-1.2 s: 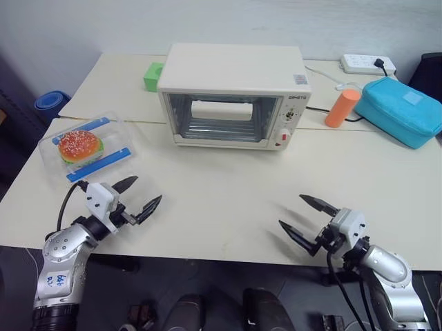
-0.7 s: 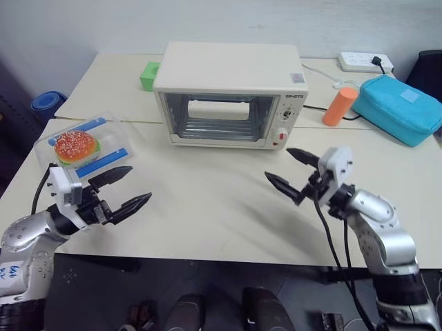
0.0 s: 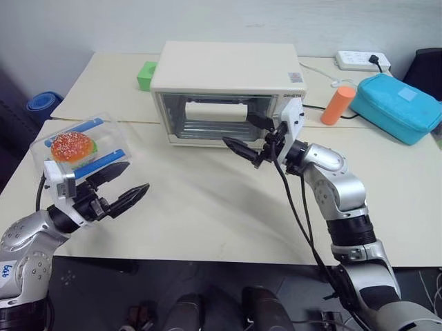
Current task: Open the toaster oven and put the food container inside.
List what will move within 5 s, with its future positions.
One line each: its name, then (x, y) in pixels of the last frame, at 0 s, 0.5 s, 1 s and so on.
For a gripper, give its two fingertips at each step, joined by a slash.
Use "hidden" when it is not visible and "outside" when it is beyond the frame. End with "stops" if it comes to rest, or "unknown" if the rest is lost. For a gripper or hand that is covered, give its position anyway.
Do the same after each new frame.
glass toaster oven door with white handle: (215, 119) (214, 136) (218, 145) (219, 157) (215, 169) stops
clear food container with blue clips: (80, 150) (79, 150) (83, 149) (85, 148) (81, 150) (84, 148) (88, 147) (81, 150) (86, 150) (112, 152) (198, 157)
toy hamburger: (73, 150) (72, 150) (76, 148) (78, 148) (74, 150) (77, 148) (81, 146) (74, 149) (79, 148) (104, 148) (188, 150)
left gripper: (130, 163)/(150, 184) (121, 142)/(135, 153) (146, 137)/(152, 142) (170, 153)/(172, 155) (152, 175)/(161, 180) (78, 189)/(90, 197) (24, 189)/(27, 194) (44, 162)/(47, 167) (50, 161)/(52, 165) (69, 156)/(70, 160) (154, 148)/(155, 151)
right gripper: (247, 116)/(222, 138) (243, 147)/(223, 175) (250, 171)/(234, 199) (273, 186)/(258, 214) (296, 181)/(279, 209) (282, 164)/(265, 195) (268, 156)/(250, 191) (266, 155)/(248, 190) (271, 158)/(252, 192) (278, 161)/(260, 194) (292, 167)/(272, 197)

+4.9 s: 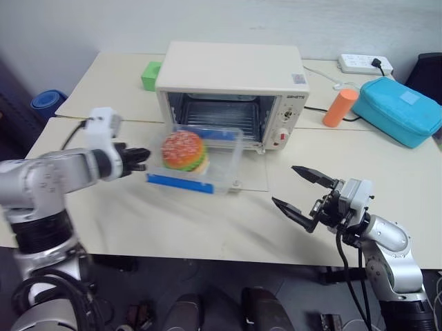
glass toaster oven door with white handle: (218, 168) (218, 169) (217, 169) (216, 168) (216, 168) (216, 168) (213, 168) (212, 168) (212, 168) (212, 168) (210, 147)
clear food container with blue clips: (195, 158) (211, 152) (212, 147) (213, 141) (215, 133) (217, 119) (214, 115) (212, 114) stops
toy hamburger: (184, 152) (201, 144) (202, 140) (204, 136) (207, 129) (210, 114) (206, 110) (206, 107) stops
left gripper: (150, 150)/(151, 154) (171, 137)/(171, 141) (174, 140)/(176, 145) (176, 149)/(177, 152) (177, 151)/(178, 154) (177, 131)/(179, 135) (179, 134)/(181, 137) (188, 135)/(191, 138) (172, 148)/(178, 158) (148, 171)/(156, 197) (127, 155)/(141, 178)
right gripper: (291, 167)/(271, 197) (295, 165)/(272, 195) (275, 165)/(259, 186) (250, 166)/(243, 176) (230, 161)/(229, 163) (230, 138)/(229, 140) (222, 134)/(221, 136) (222, 136)/(220, 138) (248, 154)/(247, 157) (267, 181)/(266, 183) (256, 153)/(255, 156)

